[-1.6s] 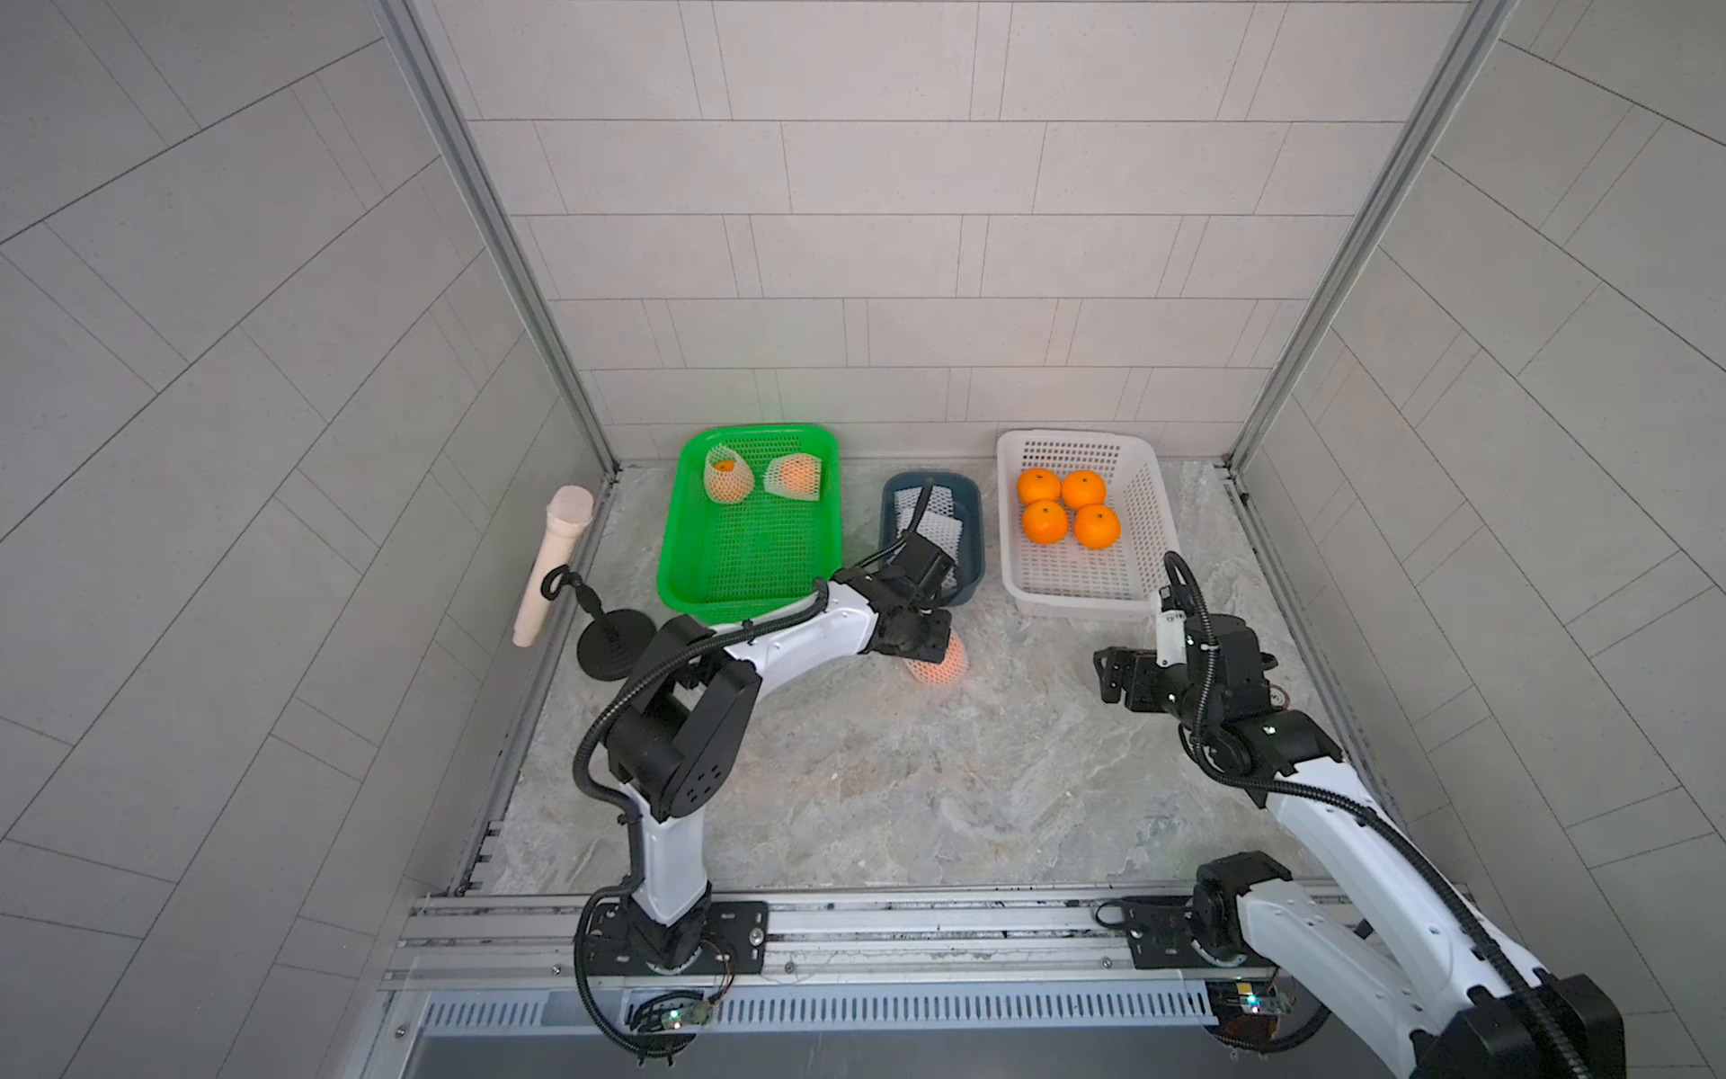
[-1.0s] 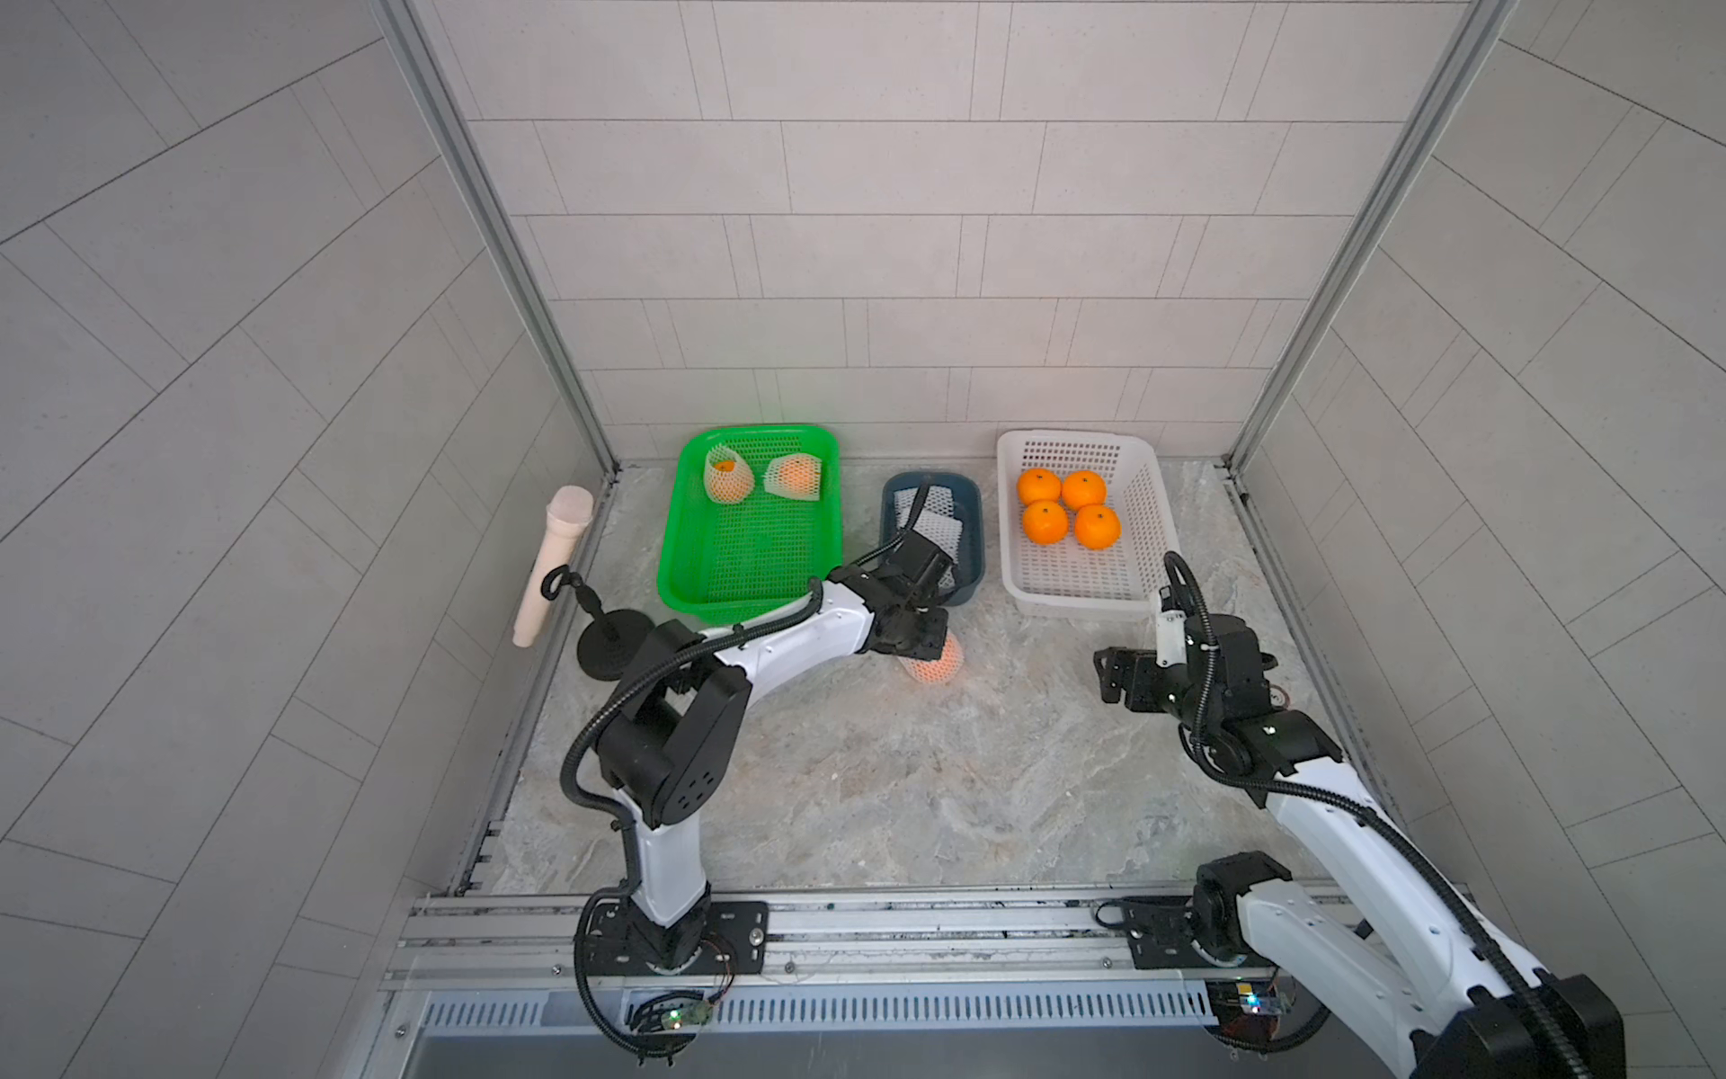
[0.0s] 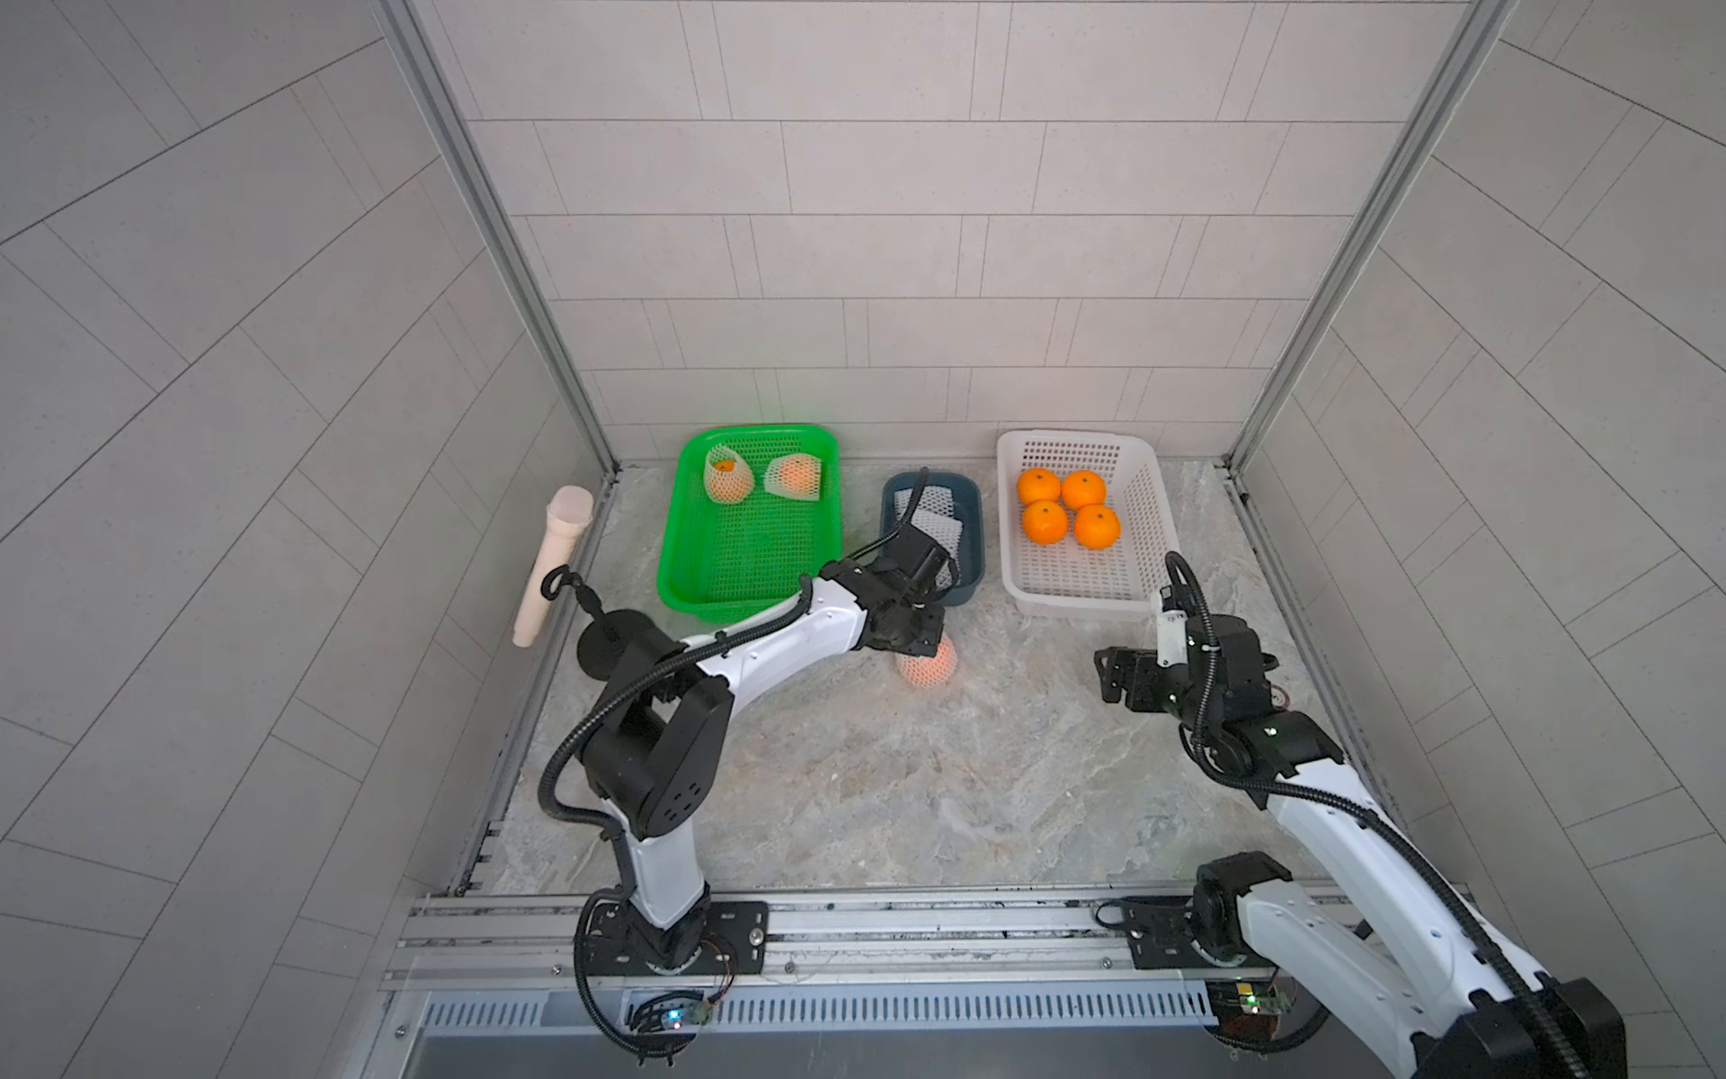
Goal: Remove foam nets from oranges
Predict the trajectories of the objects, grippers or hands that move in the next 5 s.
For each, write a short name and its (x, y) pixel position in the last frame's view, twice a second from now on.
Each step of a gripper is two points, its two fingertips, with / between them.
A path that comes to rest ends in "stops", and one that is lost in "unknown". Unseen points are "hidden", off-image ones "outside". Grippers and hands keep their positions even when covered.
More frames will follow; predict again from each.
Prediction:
white foam net: (925, 655) (924, 652) (923, 648) (924, 620) (926, 587) (928, 553) stops
left gripper: (912, 639)/(920, 642) (912, 633)/(920, 636) (912, 627)/(920, 630) (915, 600)/(923, 602) (920, 567)/(928, 570) (925, 534)/(933, 537) (919, 531)/(927, 534) (912, 528)/(920, 530) (911, 528)/(920, 531) (917, 534)/(927, 537) (916, 540)/(932, 544)
right gripper: (1095, 655)/(1103, 699) (1095, 655)/(1103, 699) (1095, 655)/(1103, 699) (1096, 655)/(1104, 699) (1097, 655)/(1105, 699) (1098, 655)/(1106, 699) (1097, 655)/(1105, 699) (1096, 655)/(1104, 699) (1072, 657)/(1082, 699) (1013, 660)/(1030, 701) (964, 664)/(984, 705)

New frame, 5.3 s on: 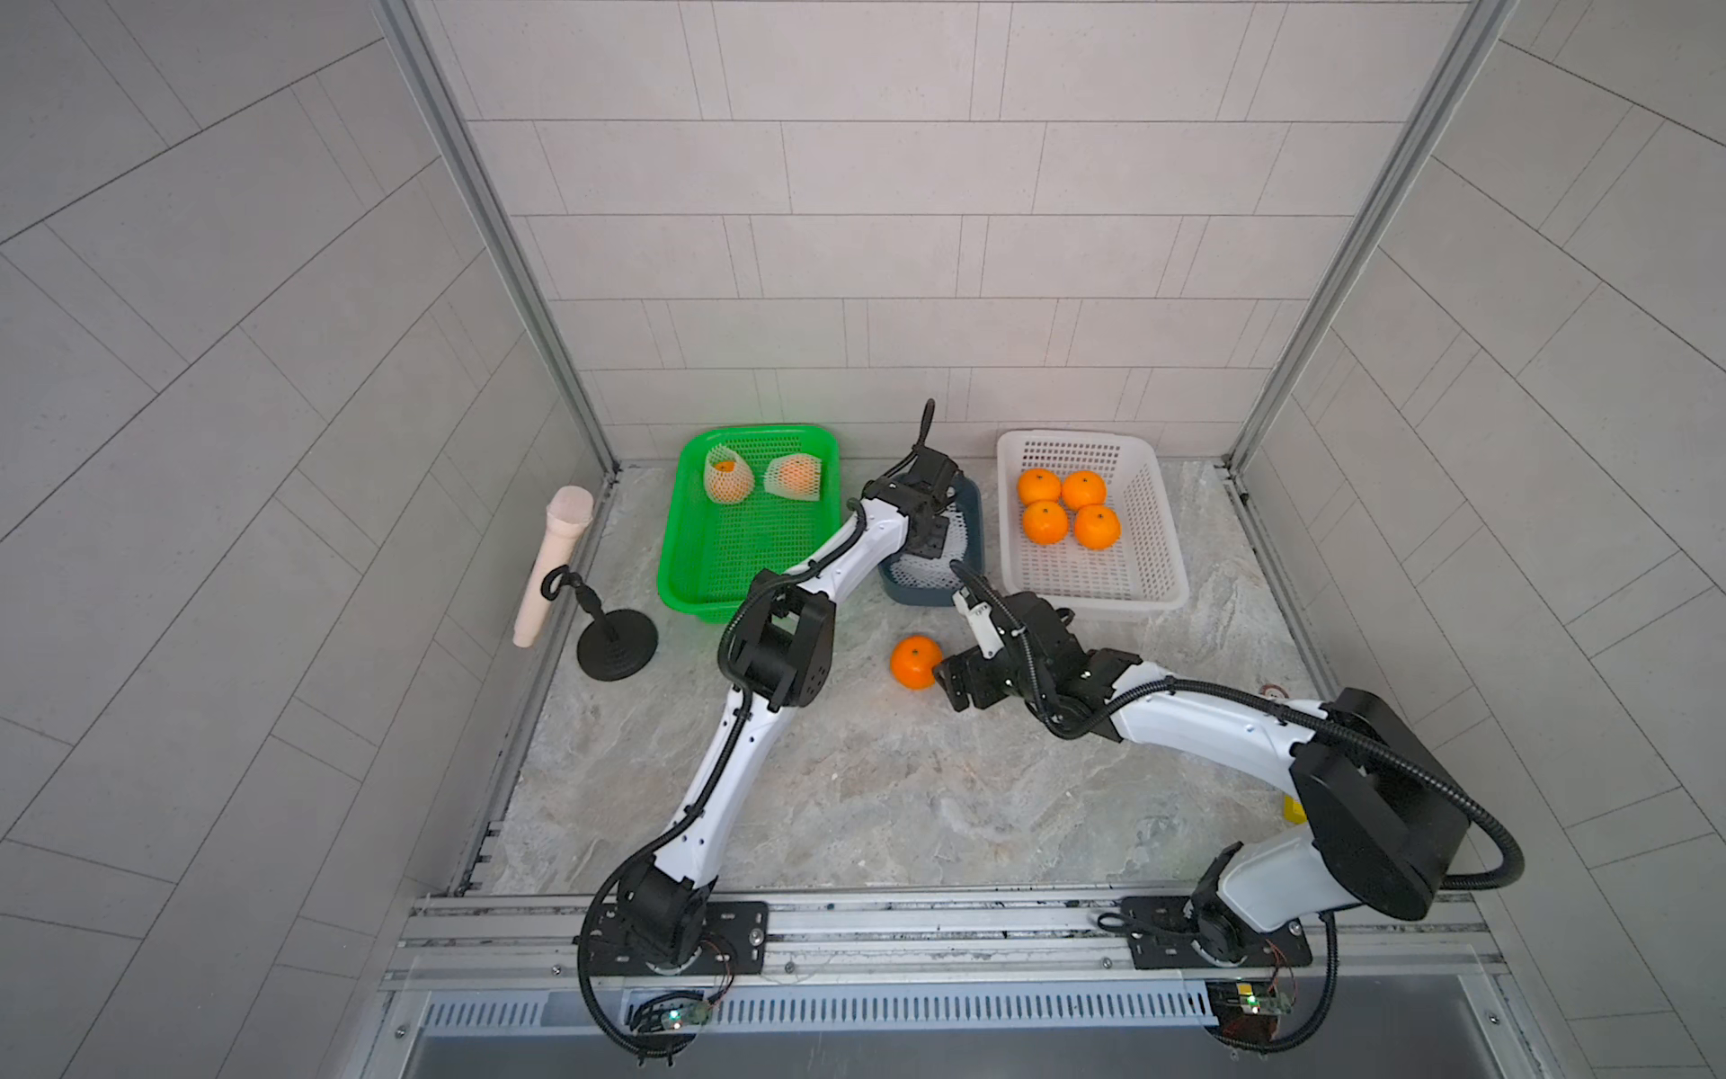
orange: (917, 661) (917, 661) (915, 661) (921, 663) (959, 642) (1022, 627) (1077, 613) (1081, 574) (1068, 544) (1052, 553) (1049, 556)
left gripper: (912, 542)/(936, 548) (903, 542)/(936, 548) (903, 542)/(936, 548) (903, 542)/(936, 548) (903, 542)/(936, 548) (905, 530)/(939, 535) (904, 519)/(939, 524) (886, 543)/(923, 550) (843, 604)/(881, 612) (804, 650)/(842, 658) (796, 655)/(834, 664)
right gripper: (936, 666)/(955, 707) (893, 664)/(912, 704) (886, 666)/(905, 704) (891, 666)/(910, 706) (934, 649)/(953, 689) (998, 635)/(1014, 676) (1051, 620)/(1063, 660) (1054, 573)/(1063, 612) (1043, 537)/(1049, 575) (1025, 534)/(1029, 572) (1022, 530)/(1025, 570)

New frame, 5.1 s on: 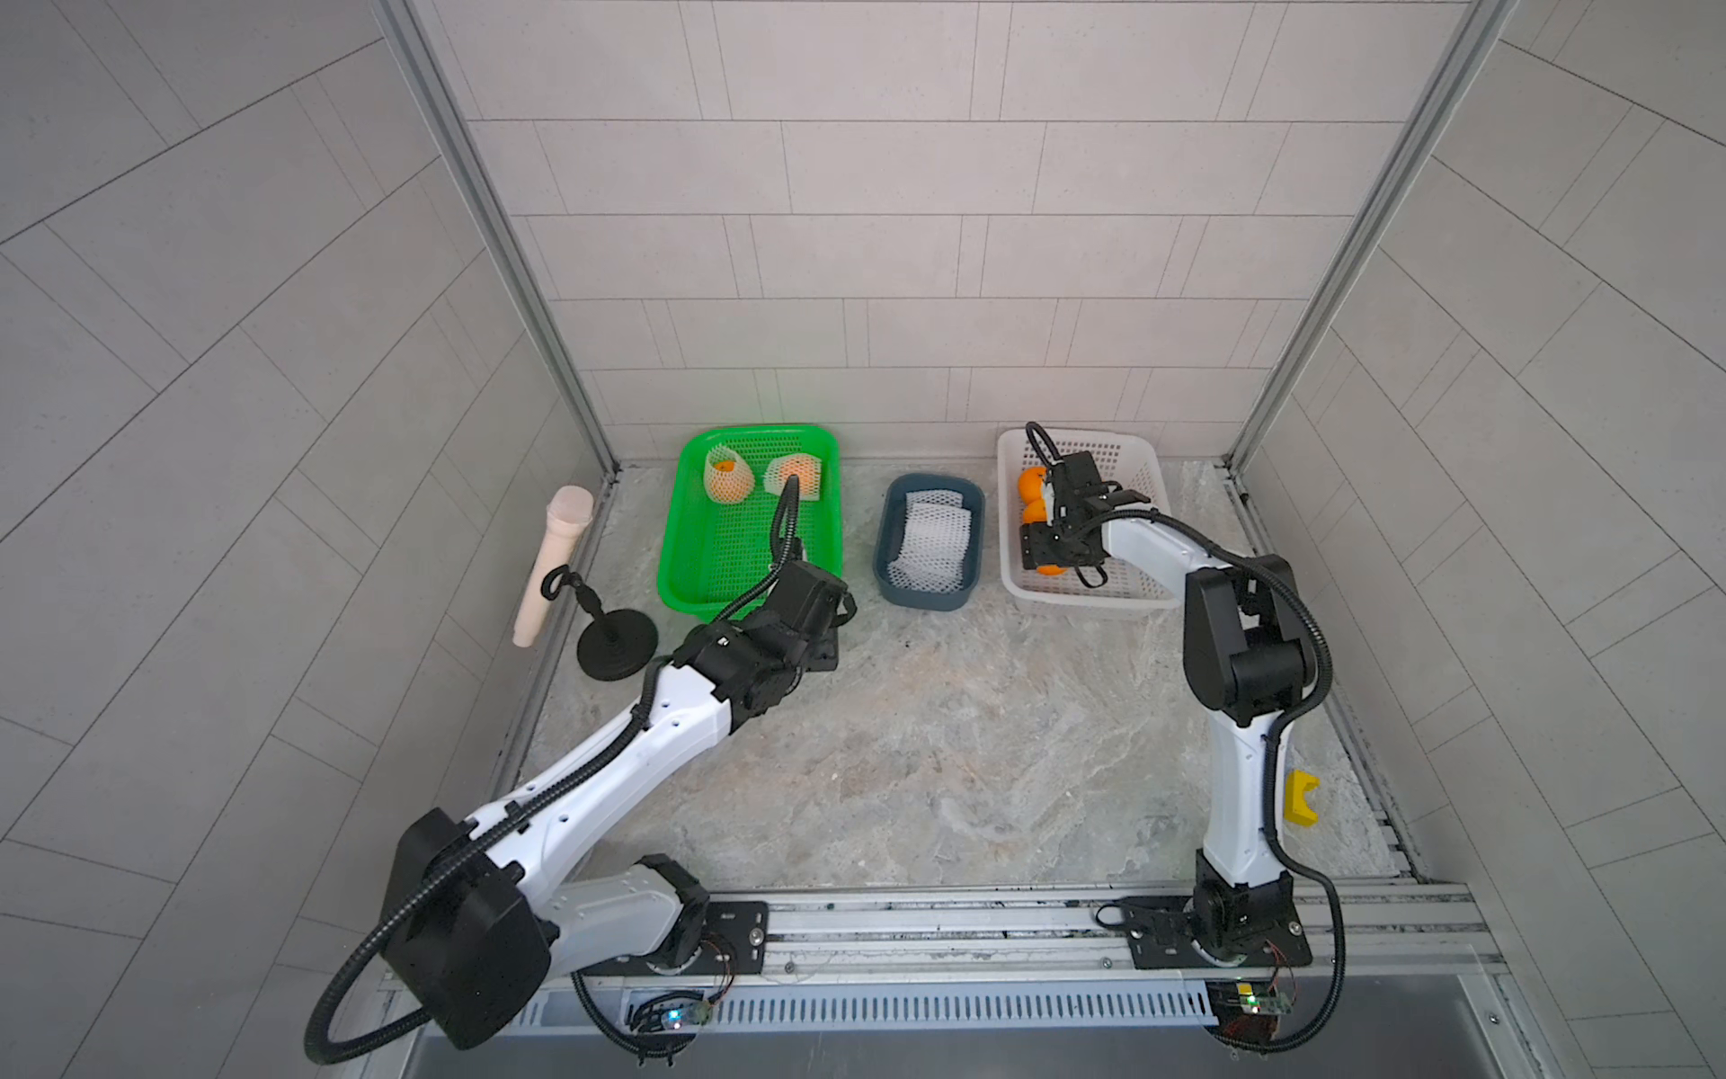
left gripper: (796, 655)/(833, 664) (794, 657)/(832, 665) (793, 658)/(831, 666) (793, 658)/(831, 666) (793, 658)/(831, 666) (795, 651)/(833, 659) (793, 617)/(833, 622) (769, 575)/(810, 578) (757, 543)/(799, 545) (738, 509)/(783, 507) (727, 493)/(773, 488)
right gripper: (1022, 529)/(1025, 569) (1025, 527)/(1028, 569) (1027, 526)/(1030, 569) (1018, 534)/(1023, 578) (1011, 548)/(1017, 593) (1040, 587)/(1048, 633) (1061, 624)/(1071, 670) stops

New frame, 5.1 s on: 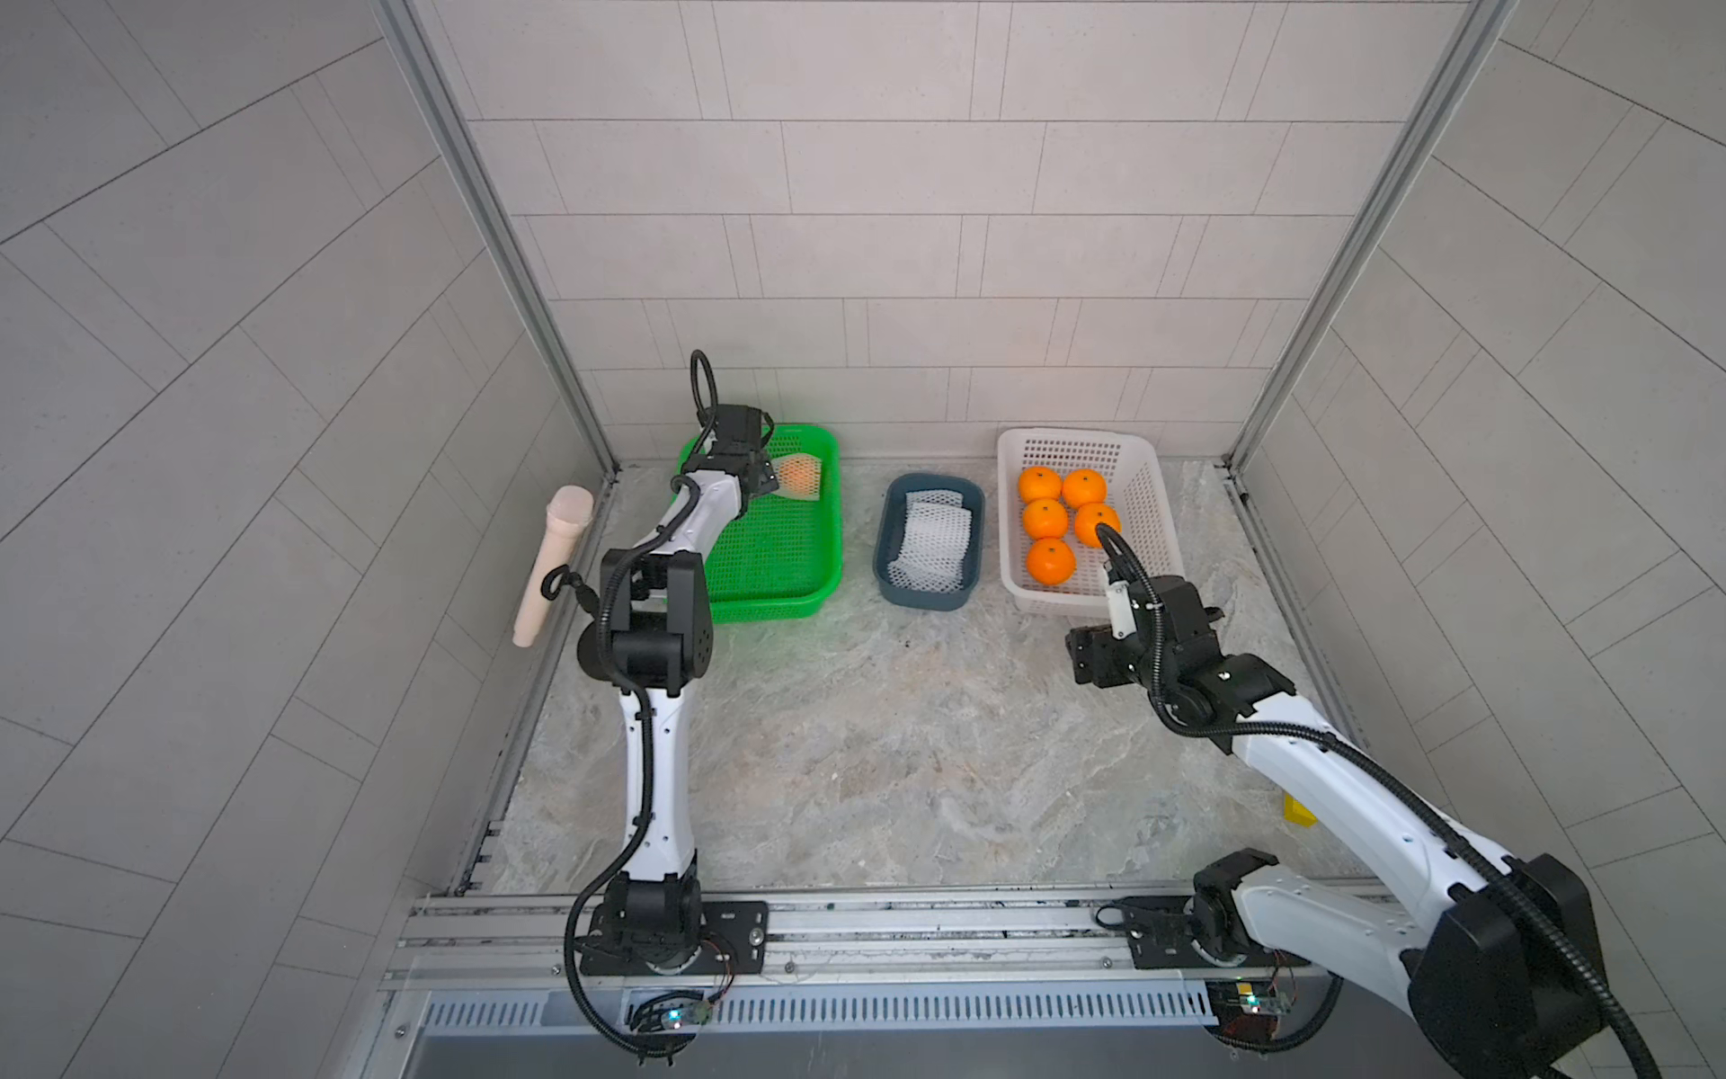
left gripper: (725, 491)/(771, 486) (717, 486)/(763, 480) (720, 486)/(769, 480) (720, 486)/(769, 480) (720, 488)/(769, 483) (720, 488)/(766, 483) (720, 491)/(764, 486) (718, 493)/(762, 487) (714, 489)/(758, 484) (730, 500)/(776, 496) (767, 534)/(813, 534)

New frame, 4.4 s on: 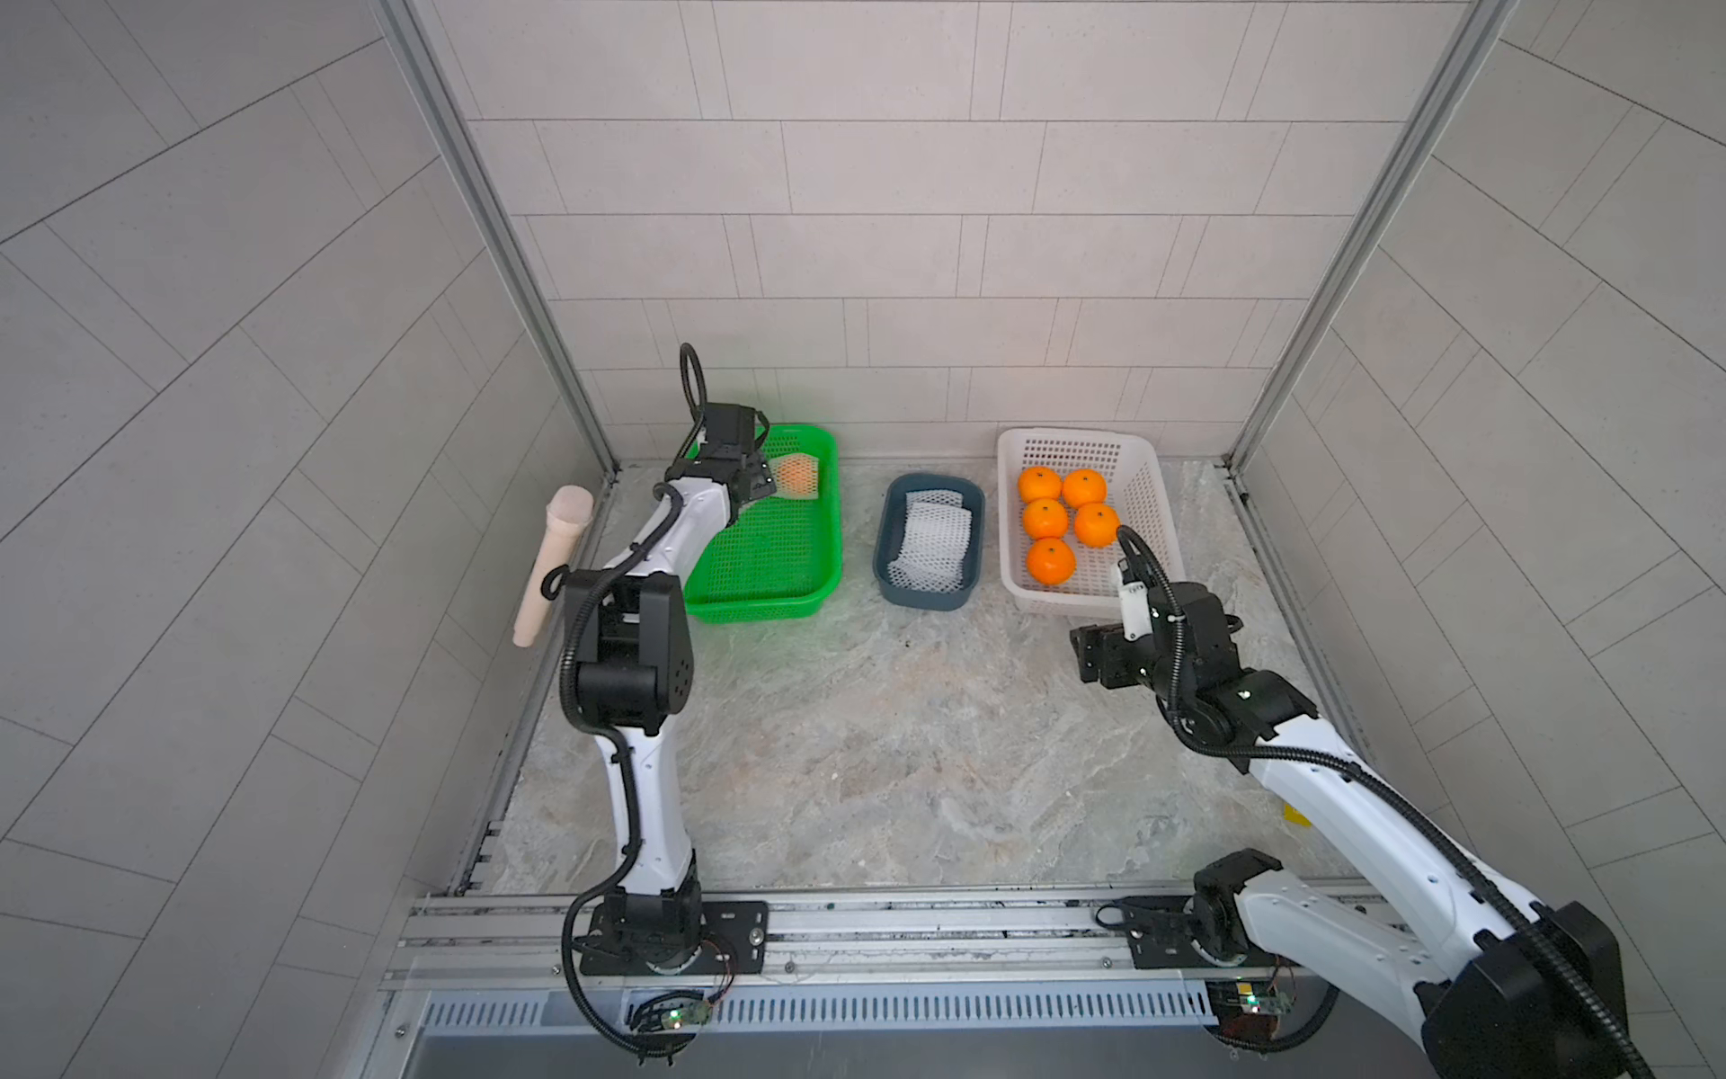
left gripper: (723, 494)/(769, 488) (759, 527)/(805, 527) (796, 561)/(842, 565) (831, 595)/(877, 603) (861, 628)/(907, 637) (891, 661)/(937, 671) (907, 673)/(953, 684) (907, 674)/(955, 684) (904, 674)/(957, 685) (903, 668)/(960, 679) (901, 656)/(957, 670)

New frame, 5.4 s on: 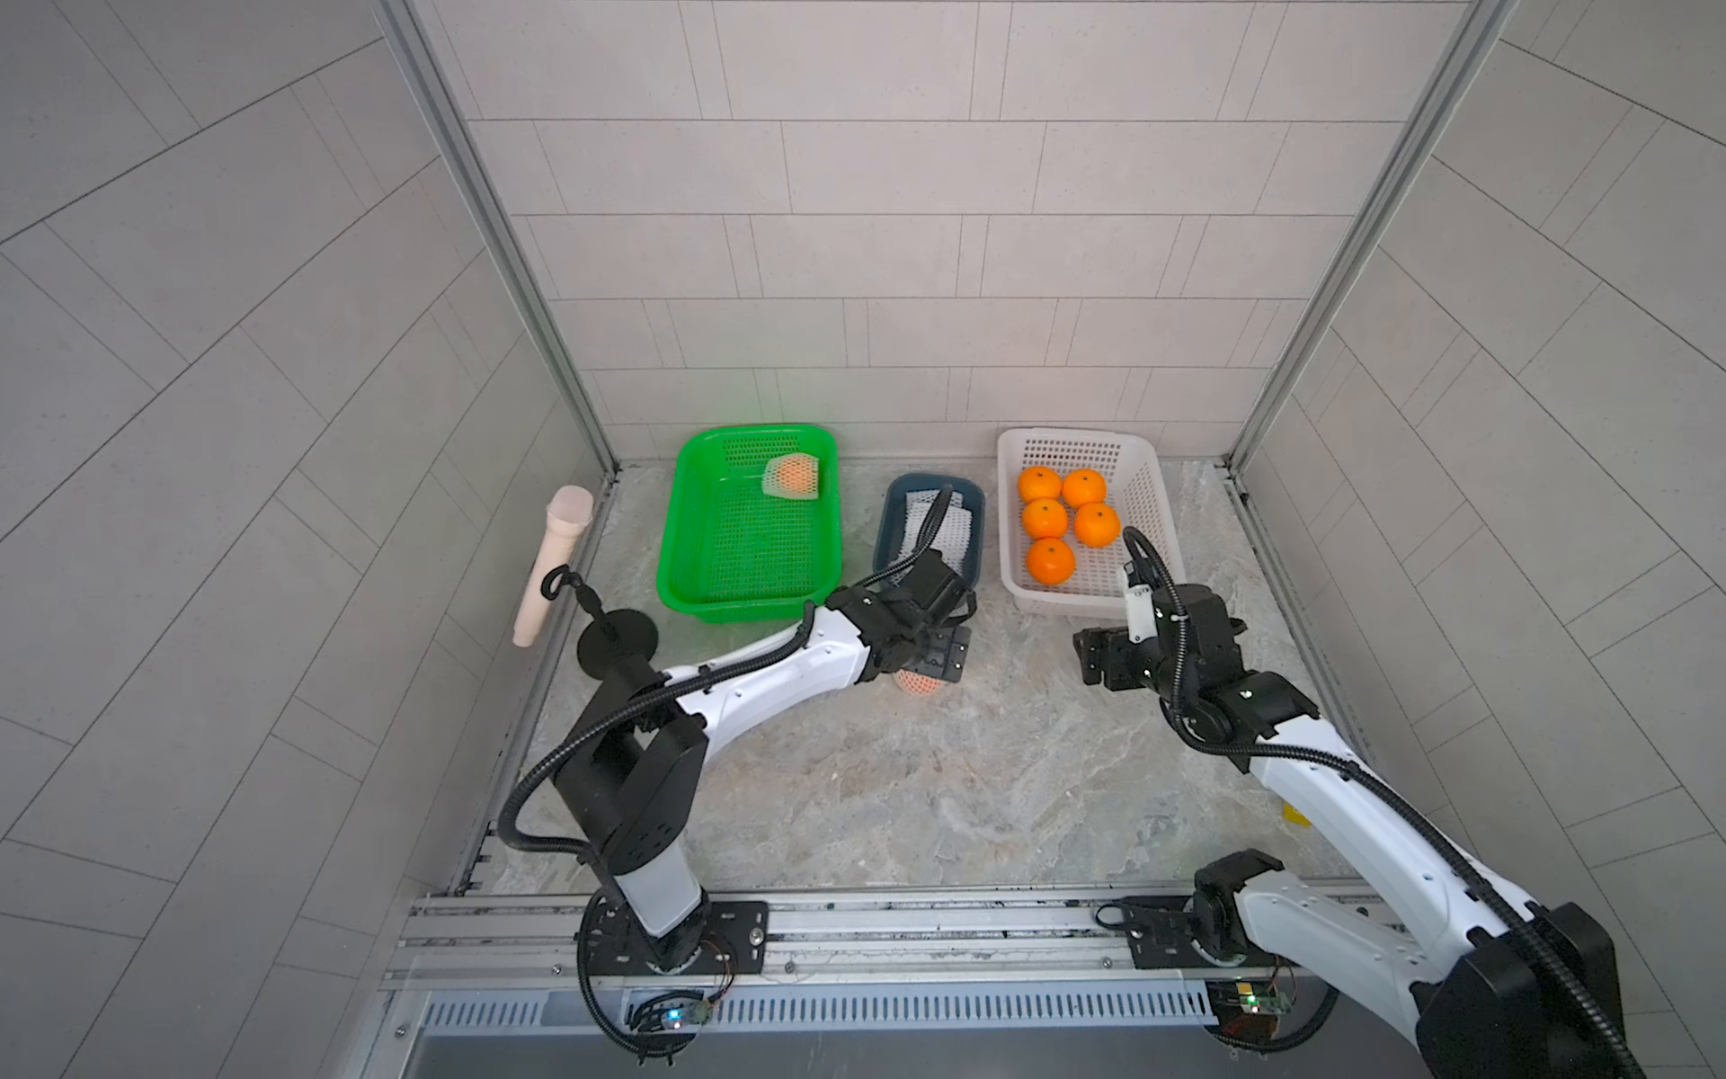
left gripper: (901, 658)/(957, 672) (897, 654)/(952, 666) (897, 656)/(946, 665) (905, 658)/(936, 665) (910, 658)/(926, 662) stops

